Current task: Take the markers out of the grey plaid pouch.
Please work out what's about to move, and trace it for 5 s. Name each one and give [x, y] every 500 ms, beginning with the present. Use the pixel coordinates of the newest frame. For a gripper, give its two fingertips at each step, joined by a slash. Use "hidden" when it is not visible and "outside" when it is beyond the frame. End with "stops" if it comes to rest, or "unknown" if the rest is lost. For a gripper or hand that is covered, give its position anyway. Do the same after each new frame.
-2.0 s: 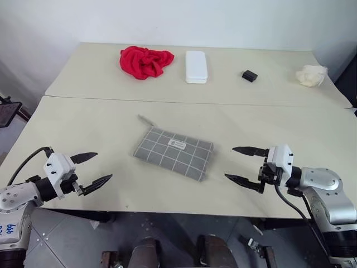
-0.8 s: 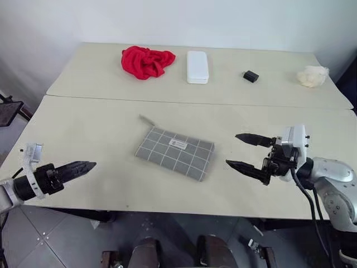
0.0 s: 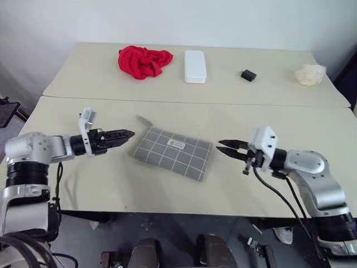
grey plaid pouch: [173, 153] [173, 153] [173, 153] [174, 153] [176, 155] [183, 160] [185, 161] [186, 162] [187, 163] stops
left gripper: [135, 133]/[129, 139] [155, 133]/[148, 137] [158, 169]/[152, 174] [143, 152]/[138, 155] [160, 140]/[155, 144] [162, 157]/[157, 159] [155, 154]/[151, 156] [148, 152]/[145, 154] [155, 148]/[151, 149] [165, 148]/[161, 150] [175, 148]/[170, 150]
right gripper: [216, 147]/[218, 142] [198, 157]/[199, 156] [206, 160]/[206, 159] [211, 160]/[211, 159] [214, 156]/[215, 155] [218, 156]/[219, 154] [212, 157]/[212, 155] [205, 157]/[206, 156] [206, 159]/[207, 157] [208, 162]/[209, 161] [210, 165]/[211, 164]

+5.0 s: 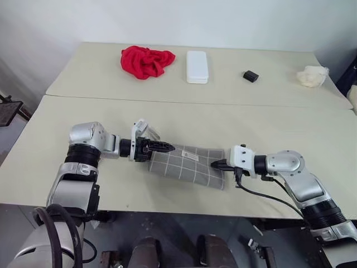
grey plaid pouch: [187, 166] [182, 152] [175, 135] [184, 120] [186, 131] [191, 164] [192, 170] stops
left gripper: [175, 148]/[170, 150] [167, 141]/[163, 143] [158, 131]/[155, 132] [169, 123]/[166, 122] [171, 133]/[168, 132] [175, 157]/[170, 159] [177, 160]/[172, 162] [177, 155]/[172, 157] [156, 147]/[152, 150] [175, 154]/[168, 158] [172, 154]/[167, 155]
right gripper: [210, 165]/[211, 164] [221, 160]/[223, 153] [233, 152]/[238, 138] [240, 151]/[250, 130] [228, 152]/[238, 128] [206, 158]/[208, 148] [205, 168]/[205, 167] stops

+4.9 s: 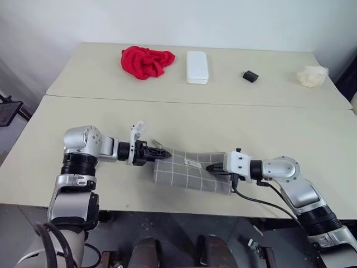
grey plaid pouch: [192, 171] [192, 164] [190, 124] [195, 121] [197, 120] [196, 122] [195, 123] [191, 126] [187, 129] [190, 126] [204, 123]
left gripper: [172, 155]/[167, 156] [171, 150]/[167, 151] [171, 122]/[168, 120] [175, 124]/[172, 121] [179, 127]/[177, 123] [181, 129]/[179, 126] [181, 131]/[180, 128] [174, 130]/[172, 128] [167, 129]/[165, 128] [170, 123]/[167, 122] [182, 120]/[179, 117]
right gripper: [206, 169]/[206, 167] [210, 162]/[210, 161] [245, 141]/[254, 125] [208, 127]/[213, 120] [185, 121]/[186, 120] [182, 123]/[184, 121] [186, 117]/[188, 116] [212, 109]/[213, 108] [237, 101]/[239, 99] [255, 114]/[262, 107] [229, 108]/[231, 101]

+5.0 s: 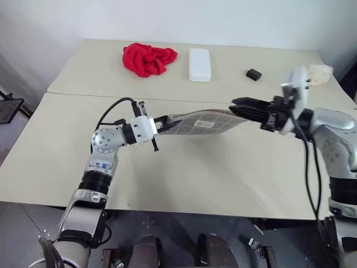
grey plaid pouch: [204, 123] [205, 125] [206, 128] [207, 131] [208, 132] [201, 131] [196, 129] [192, 124] [191, 119] [194, 127] [207, 136]
green highlighter marker: hidden hidden hidden hidden [203, 132] hidden hidden hidden [235, 109] [297, 165] [297, 165]
left gripper: [182, 120]/[179, 117] [184, 126]/[182, 123] [185, 131]/[183, 127] [186, 135]/[185, 131] [185, 137]/[184, 132] [181, 138]/[180, 134] [178, 137]/[176, 133] [174, 132]/[172, 129] [172, 127]/[170, 125] [176, 130]/[172, 128] [183, 138]/[181, 135]
right gripper: [229, 108]/[231, 101] [201, 117]/[202, 114] [199, 124]/[201, 121] [197, 131]/[199, 127] [201, 140]/[202, 128] [192, 137]/[194, 129] [192, 131]/[195, 125] [206, 120]/[210, 112] [234, 111]/[237, 103] [292, 164]/[297, 160] [273, 115]/[283, 100]

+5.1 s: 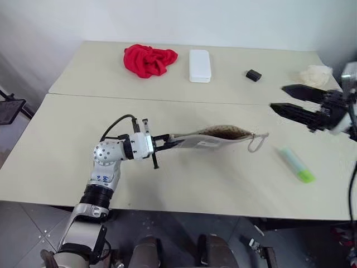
grey plaid pouch: [210, 138] [212, 137] [205, 136] [199, 134] [191, 133] [196, 129] [204, 126] [203, 130] [202, 134] [201, 138] [197, 141]
left gripper: [185, 140]/[182, 137] [189, 143]/[187, 140] [187, 145]/[186, 141] [186, 147]/[184, 143] [184, 149]/[182, 143] [184, 138]/[182, 133] [182, 133]/[180, 130] [183, 138]/[181, 135] [183, 141]/[181, 138] [184, 144]/[181, 142] [183, 151]/[181, 149]
right gripper: [269, 105]/[281, 88] [220, 134]/[221, 131] [206, 136]/[207, 132] [192, 139]/[193, 133] [180, 140]/[181, 133] [187, 133]/[188, 127] [203, 129]/[204, 125] [199, 133]/[200, 129] [195, 138]/[196, 133] [191, 142]/[192, 138] [182, 147]/[183, 142]

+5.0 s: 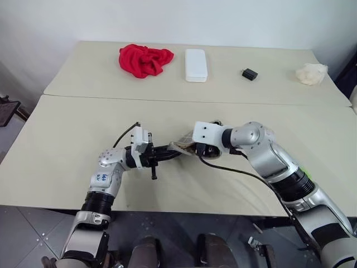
grey plaid pouch: [197, 141] [194, 138] [195, 137] [197, 132] [193, 131] [190, 133] [194, 138] [199, 143] [192, 138] [185, 135] [184, 135]
left gripper: [183, 151]/[181, 149] [183, 151]/[181, 149] [183, 151]/[181, 148] [178, 145]/[175, 143] [177, 146]/[175, 144] [180, 149]/[177, 147] [181, 150]/[178, 148] [181, 150]/[179, 147] [179, 154]/[177, 151] stops
right gripper: [182, 147]/[183, 142] [178, 145]/[178, 140] [184, 145]/[184, 140] [200, 137]/[200, 134] [184, 136]/[186, 131] [178, 139]/[178, 134] [184, 143]/[184, 138] [191, 146]/[191, 141] [178, 145]/[179, 140] [171, 141]/[172, 137] [170, 141]/[171, 136]

